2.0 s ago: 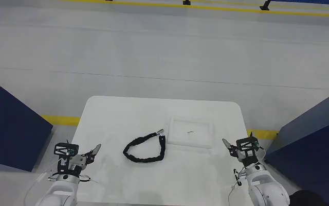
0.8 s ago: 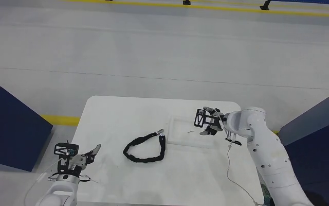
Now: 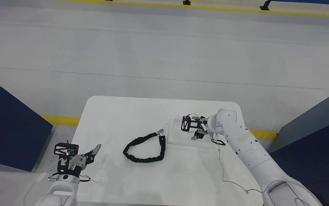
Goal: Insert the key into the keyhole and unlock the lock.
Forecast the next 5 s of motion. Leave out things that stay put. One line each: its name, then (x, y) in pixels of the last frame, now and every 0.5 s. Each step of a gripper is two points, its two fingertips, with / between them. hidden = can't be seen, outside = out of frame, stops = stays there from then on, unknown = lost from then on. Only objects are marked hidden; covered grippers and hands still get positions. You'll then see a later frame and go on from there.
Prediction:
small metal key: (191, 132) (191, 132) (190, 131) (189, 127) (195, 125) (206, 130) (217, 135) stops
robot's left gripper: (68, 141)/(101, 145) (68, 141)/(101, 145) (68, 141)/(101, 145) (68, 141)/(101, 145) (68, 141)/(101, 145) (68, 141)/(101, 145) (68, 141)/(101, 145) (74, 135)/(106, 143) (111, 121)/(135, 139) (135, 119)/(151, 140) (140, 120)/(154, 141)
robot's right gripper: (192, 141)/(195, 118) (191, 136)/(192, 127) (190, 132)/(190, 132) (191, 127)/(191, 127) (195, 125)/(195, 125) (214, 137)/(214, 137) (219, 136)/(219, 136) stops

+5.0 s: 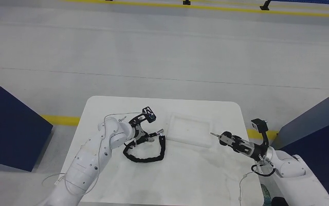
black chain lock with silver cylinder: (146, 147) (146, 147) (146, 147) (146, 147) (146, 147) (146, 147) (146, 147) (146, 147) (146, 144) (147, 137) (146, 136)
robot's left gripper: (140, 120)/(154, 141) (143, 120)/(155, 143) (146, 122)/(156, 143) (146, 126)/(155, 148) (148, 130)/(154, 144) (147, 129)/(153, 140) (148, 132)/(152, 140) (150, 137)/(150, 137) (150, 124)/(150, 125) (152, 115)/(152, 116) (146, 117)/(147, 118)

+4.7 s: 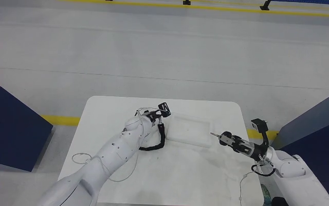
black chain lock with silver cylinder: (148, 134) (146, 137) (144, 140) (145, 135) (147, 133) (149, 136) (149, 136) (150, 138) (152, 139) (154, 140) (154, 143)
robot's left gripper: (153, 114)/(153, 115) (144, 120)/(144, 121) (145, 123)/(145, 124) (150, 119)/(150, 119) (155, 121)/(155, 121) (156, 123)/(156, 123) (156, 123)/(156, 123) (156, 123)/(156, 123) (156, 123)/(156, 123) (161, 128)/(162, 128) (163, 135)/(163, 136)

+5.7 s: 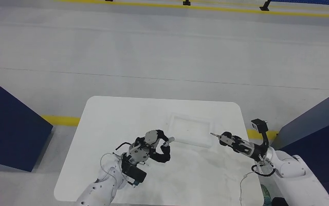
small metal key: (217, 135) (217, 135) (217, 135) (217, 135) (217, 135) (217, 135) (203, 143) (190, 150) (182, 153) (179, 151) (176, 146)
black chain lock with silver cylinder: (154, 146) (152, 145) (153, 145) (151, 145) (152, 147) (148, 144) stops
robot's left gripper: (159, 133)/(160, 134) (152, 130)/(153, 130) (151, 127)/(152, 127) (149, 126)/(150, 126) (149, 128)/(149, 128) (144, 125)/(144, 125) stops
robot's right gripper: (219, 136)/(219, 136) (219, 136)/(219, 136) (219, 136)/(219, 136) (219, 136)/(219, 136) (219, 136)/(219, 136) (219, 136)/(219, 136) (201, 149)/(201, 149) (189, 153)/(189, 153) (185, 154)/(185, 154) (182, 149)/(182, 149) (179, 147)/(179, 148)

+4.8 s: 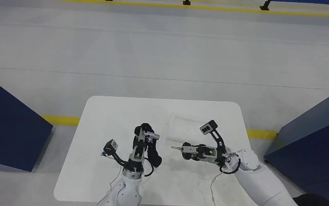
small metal key: (178, 149) (173, 143) (168, 142) (166, 141) (166, 141) (167, 141) (169, 143) (167, 141) (166, 141) stops
robot's right gripper: (181, 149)/(181, 149) (175, 144)/(175, 144) (171, 141)/(171, 141) (169, 141)/(169, 141) (168, 140)/(168, 141) (169, 141)/(169, 141) (171, 143)/(171, 143) (170, 142)/(170, 142) (169, 142)/(169, 142) (168, 141)/(168, 141) (166, 141)/(166, 141)

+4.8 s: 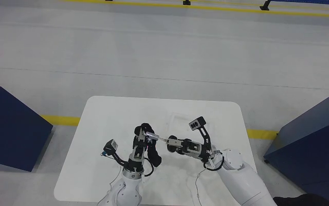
robot's right gripper: (167, 141)/(167, 141) (165, 141)/(165, 141) (163, 140)/(163, 140) (162, 139)/(162, 140) (159, 140)/(159, 141) (159, 140)/(158, 140) (178, 138)/(162, 145) (173, 140)/(168, 142) (170, 140)/(169, 140) (168, 140)/(168, 140) (166, 141)/(166, 141)

